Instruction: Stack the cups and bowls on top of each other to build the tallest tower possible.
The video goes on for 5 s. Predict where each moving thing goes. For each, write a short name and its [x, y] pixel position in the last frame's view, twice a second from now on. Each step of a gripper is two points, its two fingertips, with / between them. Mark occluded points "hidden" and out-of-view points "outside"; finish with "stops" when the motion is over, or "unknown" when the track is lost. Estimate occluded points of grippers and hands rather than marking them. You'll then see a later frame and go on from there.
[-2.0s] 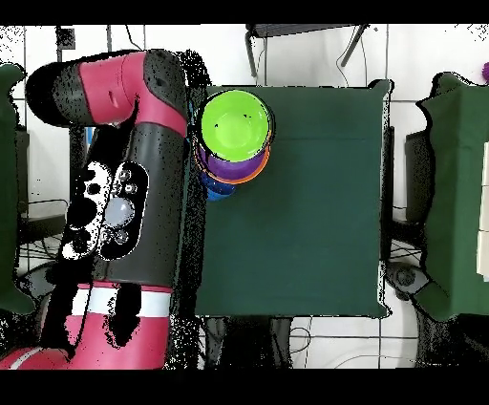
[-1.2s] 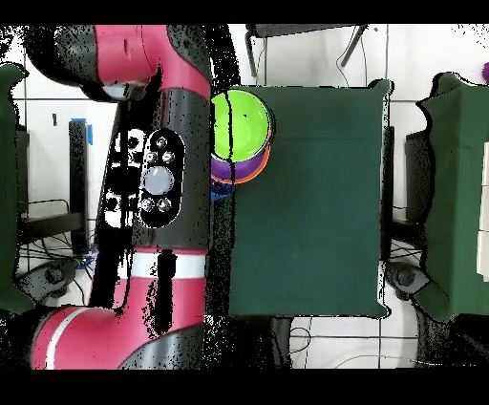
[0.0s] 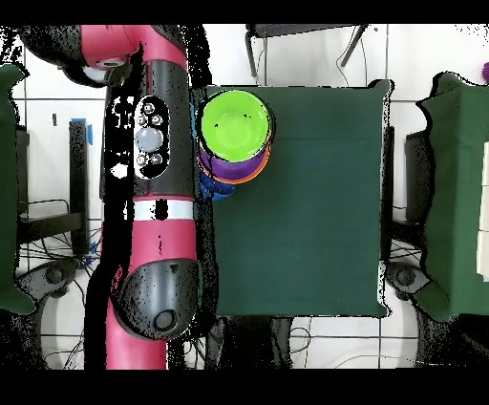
gripper: [139, 65]/[155, 73] [148, 68]/[163, 75] [142, 71]/[156, 79] [144, 73]/[158, 81] [145, 70]/[159, 78] [148, 76]/[162, 83] [151, 77]/[165, 85] [155, 78]/[168, 85] [157, 82]/[170, 89] [155, 98]/[168, 104] [153, 102]/[166, 107]

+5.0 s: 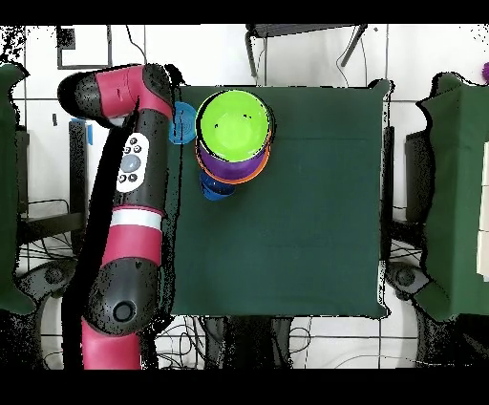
light blue bowl: [183, 123] [183, 123] [181, 126] [181, 127] [181, 127] [179, 129] [177, 130] [169, 141] [152, 153] [131, 160] [105, 156]
gripper: [153, 102]/[166, 107] [161, 101]/[173, 106] [169, 112]/[181, 117] [166, 115]/[178, 120] [165, 115]/[177, 121] [169, 121]/[169, 121] [168, 124]/[168, 124] [153, 137]/[153, 137] [139, 146]/[139, 146] [117, 153]/[117, 153] [89, 147]/[89, 147]

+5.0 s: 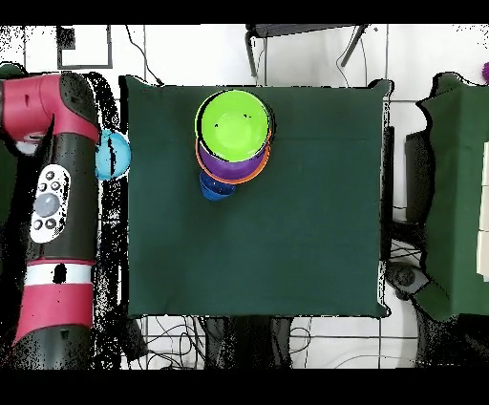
light blue bowl: [105, 156] [105, 146] [122, 137] [140, 129] [151, 123] [174, 118] [198, 116] hidden hidden hidden hidden
gripper: [89, 147]/[89, 147] [88, 138]/[88, 138] [108, 126]/[108, 126] [125, 117]/[125, 117] [136, 109]/[136, 109] [161, 102]/[161, 102] [186, 100]/[186, 100] [195, 98]/[195, 98] [197, 99]/[197, 99] [204, 98]/[204, 98] [212, 90]/[212, 90]

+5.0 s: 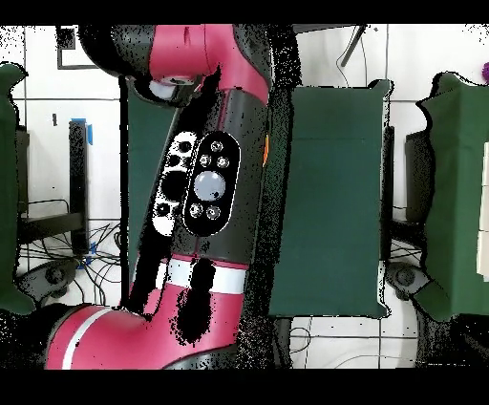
gripper: [212, 90]/[212, 90] [214, 90]/[214, 90] [215, 92]/[215, 92] [219, 93]/[219, 93] [216, 94]/[216, 94] [220, 102]/[220, 102] [227, 109]/[227, 109] [226, 113]/[226, 113] [223, 114]/[223, 114] [216, 116]/[216, 116] [216, 117]/[216, 117]

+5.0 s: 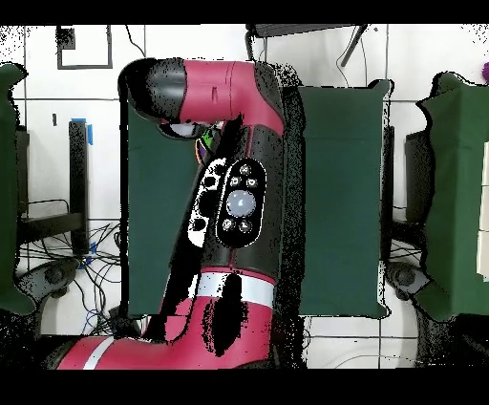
gripper: [216, 117]/[216, 117] [211, 115]/[223, 119] [209, 114]/[225, 120] [209, 114]/[226, 120] [209, 110]/[226, 116] [207, 104]/[225, 111] [206, 104]/[224, 111] [200, 101]/[218, 107] [189, 92]/[208, 98] [176, 92]/[195, 98] [164, 98]/[183, 104]

